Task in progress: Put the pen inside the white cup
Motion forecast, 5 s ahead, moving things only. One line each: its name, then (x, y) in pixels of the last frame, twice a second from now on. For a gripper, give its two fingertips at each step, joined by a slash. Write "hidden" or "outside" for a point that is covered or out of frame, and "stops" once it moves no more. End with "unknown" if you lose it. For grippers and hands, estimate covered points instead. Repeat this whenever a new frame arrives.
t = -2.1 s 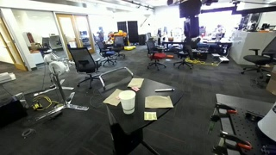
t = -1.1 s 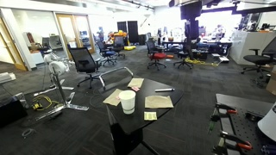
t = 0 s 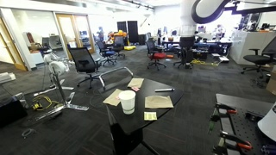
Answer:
gripper: (183, 63)/(186, 68) (178, 69)/(182, 75) (178, 70)/(181, 76) (177, 72)/(181, 78) (172, 75)/(175, 81) (166, 78)/(170, 85) (163, 80)/(166, 87) (161, 82)/(164, 89) (161, 85)/(163, 90) (161, 88)/(162, 90) (161, 89)/(161, 90)

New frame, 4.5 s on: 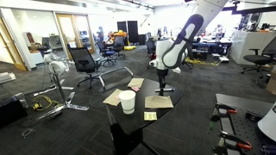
white marker pen with dark cap: (165, 90) (164, 88) (164, 86) (162, 78) (157, 68) (150, 62) (148, 63) (148, 63) (143, 69) (137, 72) (131, 71)
gripper: (161, 87)/(162, 90) (161, 89)/(161, 90) (160, 88)/(160, 88) (158, 78)/(158, 79) (153, 68)/(153, 69) (146, 63)/(146, 63) (144, 62)/(144, 63) (144, 63)/(144, 64) (139, 70)/(139, 70) (132, 72)/(133, 73) (128, 70)/(128, 71)

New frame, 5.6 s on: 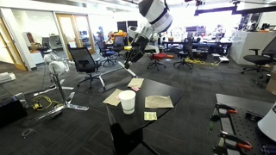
white marker pen with dark cap: (127, 69) (130, 67) (131, 69) (131, 71) (129, 72) (126, 74) (126, 76) (126, 81) (127, 85) (127, 89) (127, 92)
gripper: (125, 68)/(126, 68) (128, 66)/(130, 66) (130, 68)/(132, 69) (129, 69)/(131, 69) (127, 71)/(129, 71) (124, 71)/(126, 72) (124, 74)/(126, 74) (124, 79)/(126, 79) (125, 83)/(127, 84) (126, 87)/(128, 88) (126, 90)/(128, 91)

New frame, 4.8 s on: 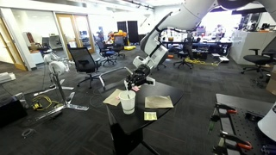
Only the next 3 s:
gripper: (126, 89)/(128, 90) (126, 92)/(128, 92) (126, 93)/(129, 95) (123, 91)/(134, 95) (122, 90)/(134, 94) (116, 80)/(130, 85) (116, 69)/(130, 74)

